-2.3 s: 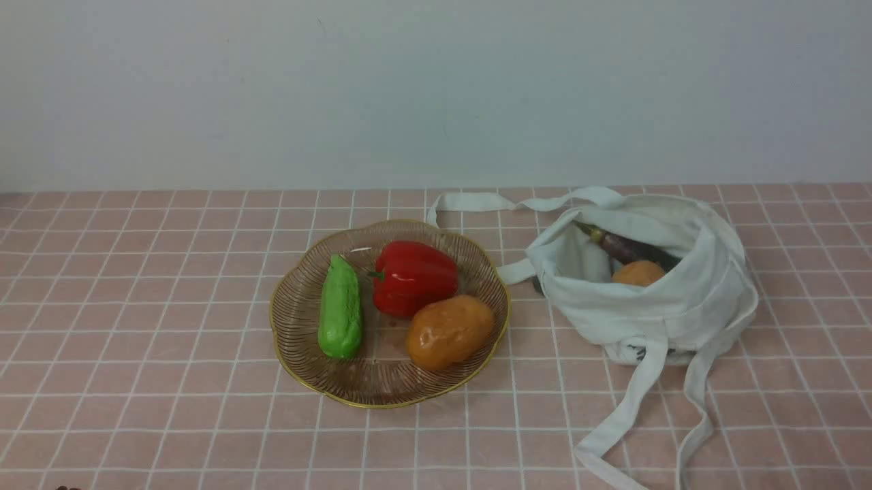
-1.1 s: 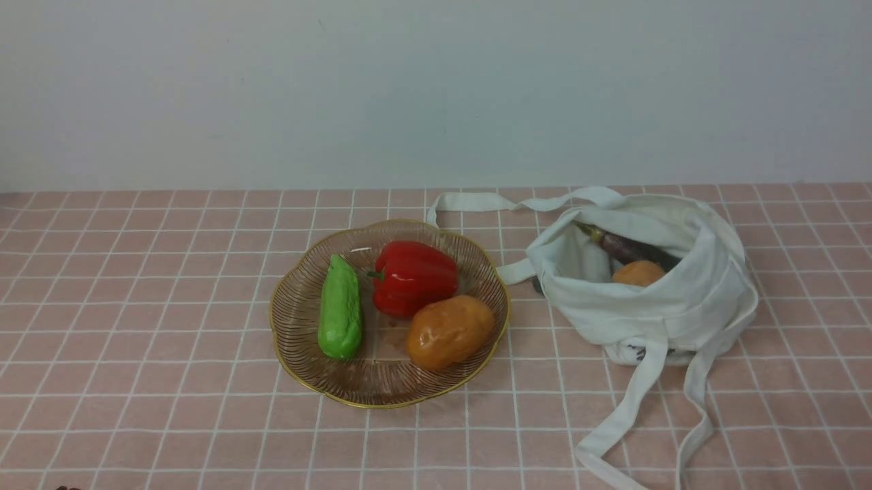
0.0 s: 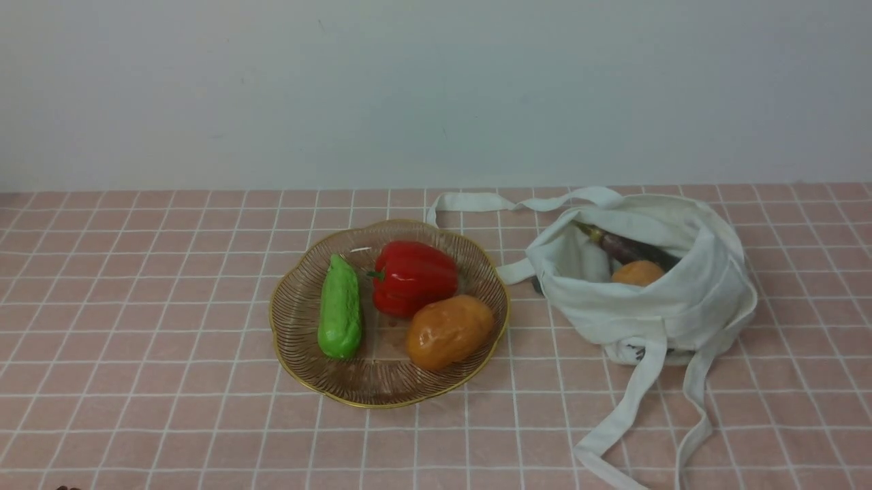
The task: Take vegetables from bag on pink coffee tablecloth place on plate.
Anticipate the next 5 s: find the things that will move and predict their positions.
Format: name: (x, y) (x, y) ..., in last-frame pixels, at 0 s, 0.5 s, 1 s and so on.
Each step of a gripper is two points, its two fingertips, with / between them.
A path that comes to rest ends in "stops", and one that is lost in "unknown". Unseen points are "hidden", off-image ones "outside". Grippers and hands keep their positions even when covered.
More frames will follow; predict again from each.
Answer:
purple eggplant: (632, 250) (632, 250) (632, 250) (634, 251) hidden hidden hidden hidden hidden hidden (531, 223)
white cloth bag: (646, 279) (646, 279) (646, 279) (646, 279) (647, 276) (651, 274) (651, 276) (637, 283) (623, 290) (612, 295) (612, 293)
brown potato: (639, 282) (639, 282) (639, 282) (643, 284) (646, 280) (649, 275) hidden hidden hidden (567, 318) (574, 312)
robot's right gripper: outside (743, 150)/(743, 150) (586, 233)/(588, 232) (628, 266)/(631, 264) (618, 258)/(638, 246) (626, 253)/(665, 232) (627, 274)/(654, 260) (578, 243)/(603, 237) (578, 299)/(604, 294) (576, 269)/(601, 263) (506, 173)/(530, 168)

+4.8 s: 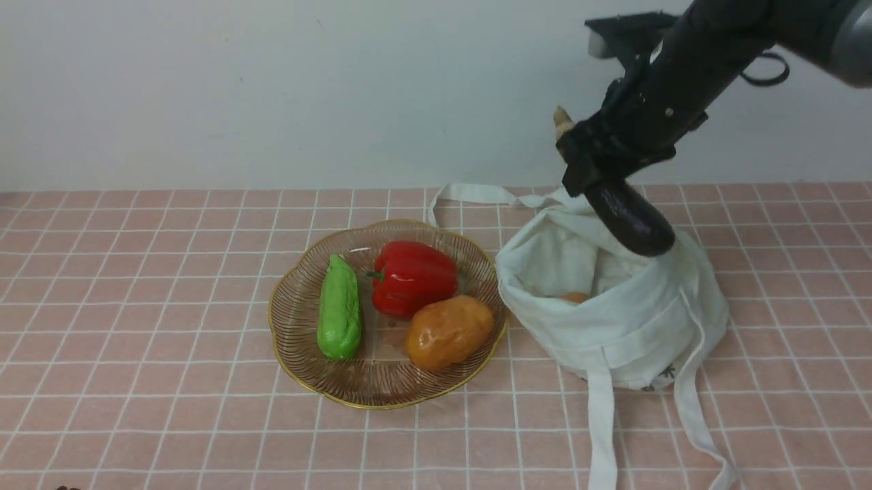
purple eggplant: (619, 200) (401, 259) (373, 342) stops
robot's right gripper: (571, 184)/(597, 177) (357, 240)/(381, 234) (317, 282)/(360, 270) (389, 93)/(412, 101) outside outside outside outside outside outside outside

